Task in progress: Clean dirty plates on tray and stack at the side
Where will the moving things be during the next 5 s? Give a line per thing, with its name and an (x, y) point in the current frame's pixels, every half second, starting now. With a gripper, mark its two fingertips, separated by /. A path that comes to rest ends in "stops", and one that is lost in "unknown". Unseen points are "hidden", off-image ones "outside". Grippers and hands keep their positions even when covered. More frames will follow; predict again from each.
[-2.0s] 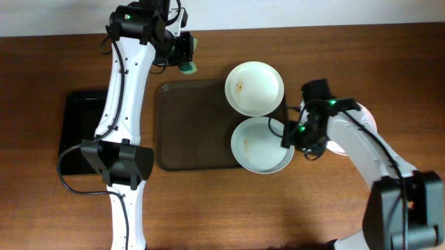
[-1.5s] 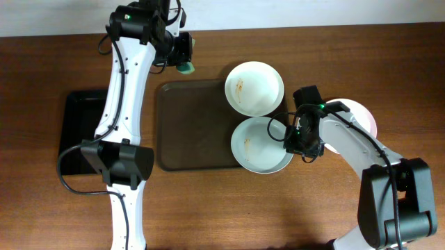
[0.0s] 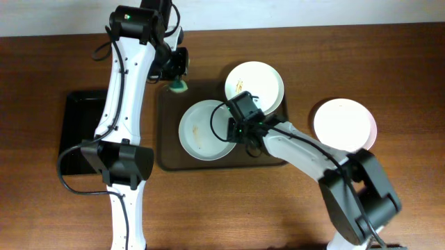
pale blue plate: (208, 130) (202, 124) (199, 121) (199, 119) (199, 116) (194, 122) (188, 129) (188, 128) (190, 122) (202, 110) (214, 98)
green sponge: (179, 79) (180, 92) (184, 110) (187, 123) (191, 111) (195, 112) (178, 121) (180, 124) (180, 108) (167, 87) (155, 66)
robot's left gripper: (181, 78)/(181, 78) (180, 83)/(180, 83) (189, 115)/(189, 115) (190, 124)/(190, 124) (188, 122)/(188, 122) (199, 114)/(199, 114) (173, 132)/(173, 132) (186, 125)/(186, 125) (179, 110)/(179, 110) (165, 59)/(165, 59) (153, 55)/(153, 55)
robot's right gripper: (238, 130)/(239, 130) (230, 127)/(230, 127) (229, 125)/(229, 125) (229, 125)/(229, 125) (228, 125)/(228, 125) (223, 125)/(224, 125) (218, 129)/(218, 129) (218, 129)/(218, 129) (220, 126)/(220, 126) (225, 100)/(225, 100) (231, 91)/(231, 91)

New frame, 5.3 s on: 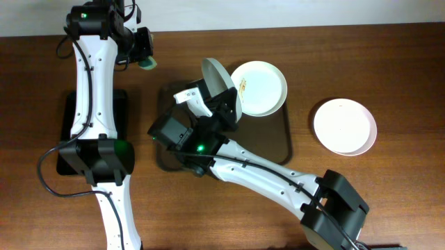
pale blue plate: (222, 90) (237, 93) (252, 95) (339, 107) (347, 123) (345, 126) stops
cream white plate: (257, 88) hidden hidden (257, 88) (257, 88) (257, 88) (257, 88) (248, 101) (235, 113) (229, 117) (226, 115)
green sponge: (147, 53) (148, 53) (149, 53) (149, 56) (149, 56) (149, 56) (149, 56) (149, 56) (149, 56) (156, 57) (169, 64)
robot's left gripper: (148, 55)/(148, 55) (148, 55)/(148, 55) (149, 55)/(149, 55) (149, 58)/(149, 58) (149, 58)/(149, 58) (149, 58)/(149, 58) (149, 58)/(149, 58) (149, 58)/(149, 58) (149, 58)/(149, 58) (155, 59)/(155, 59) (169, 64)/(169, 64)
robot's right gripper: (235, 90)/(235, 90) (233, 92)/(233, 92) (285, 90)/(285, 90) (386, 111)/(387, 111) (370, 142)/(375, 147) (327, 80)/(345, 91) (276, 107)/(288, 113) (277, 110)/(277, 110) (245, 124)/(267, 127) (247, 107)/(264, 105) (253, 110)/(253, 110)

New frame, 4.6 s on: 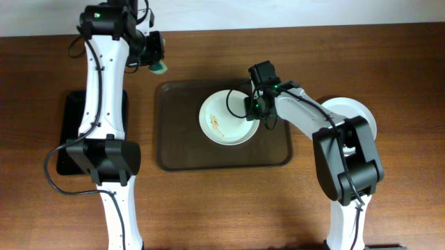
cream white plate: (229, 117) (225, 114) (221, 110) (221, 106) (220, 106) (220, 106) (220, 106) (220, 106) (219, 107) (216, 109) (215, 108)
green sponge: (159, 58) (172, 65) (206, 94) (205, 99) (203, 106) (212, 111) (210, 104) (211, 98) (216, 99) (195, 105) (194, 98)
robot's left gripper: (158, 59)/(158, 59) (173, 67)/(173, 67) (208, 95)/(208, 95) (208, 102)/(208, 102) (206, 110)/(206, 110) (214, 116)/(214, 116) (207, 102)/(207, 102) (215, 106)/(215, 106) (224, 97)/(224, 97) (197, 114)/(197, 114) (220, 99)/(220, 99)
robot's right gripper: (248, 112)/(262, 110) (253, 112)/(253, 112) (250, 114)/(250, 114) (249, 111)/(249, 111) (248, 111)/(248, 111) stops

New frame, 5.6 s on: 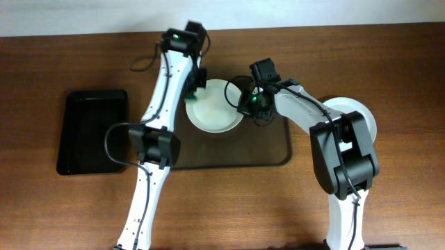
cream white plate: (215, 106) (237, 111) (252, 100) (267, 90) (271, 95) (302, 105) (345, 108) (345, 119) (345, 128) stops
green sponge: (193, 89) (177, 59) (180, 59) (184, 60) (184, 60) (184, 60) (184, 60) (184, 60) (179, 63) (153, 80) (126, 97)
robot's left gripper: (193, 94)/(193, 94) (179, 60)/(179, 60) (185, 61)/(185, 61) (185, 61)/(185, 61) (185, 61)/(185, 61) (185, 61)/(185, 61) (185, 61)/(185, 61) (185, 61)/(185, 61) (185, 61)/(185, 61) (158, 42)/(158, 42) (125, 62)/(125, 62)
robot's right gripper: (244, 111)/(244, 111) (266, 114)/(266, 114) (288, 99)/(288, 99) (291, 93)/(291, 93) (289, 95)/(289, 95) (333, 107)/(333, 107) (372, 137)/(372, 137) (366, 142)/(366, 142) (365, 141)/(369, 145) (333, 108)/(342, 113) (291, 96)/(313, 101)

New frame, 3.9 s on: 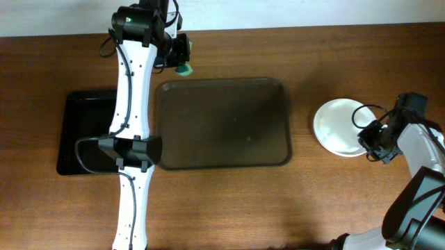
green sponge: (184, 60) (158, 77) (131, 94) (105, 111) (100, 133) stops
robot's left gripper: (185, 61)/(185, 61) (169, 51)/(169, 51) (129, 43)/(129, 43) (104, 112)/(104, 112) (94, 139)/(105, 134) (84, 123)/(107, 113) (80, 100)/(115, 87) stops
robot's right gripper: (363, 144)/(367, 148) (351, 113)/(359, 118) (292, 96)/(313, 102) (291, 96)/(313, 101) (291, 98)/(313, 104) (292, 98)/(314, 102) (304, 80)/(331, 82) (314, 78)/(351, 80) (324, 84)/(367, 86) (319, 94)/(362, 91) (311, 148)/(348, 142)

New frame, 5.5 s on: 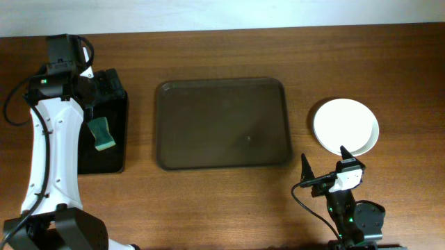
robot's left gripper: (80, 100)/(116, 88) (80, 100)/(116, 88) (80, 100)/(116, 88) (80, 106)/(120, 94) (95, 128)/(134, 123) (101, 151)/(141, 149) (101, 155)/(141, 153) (103, 161)/(141, 158) stops

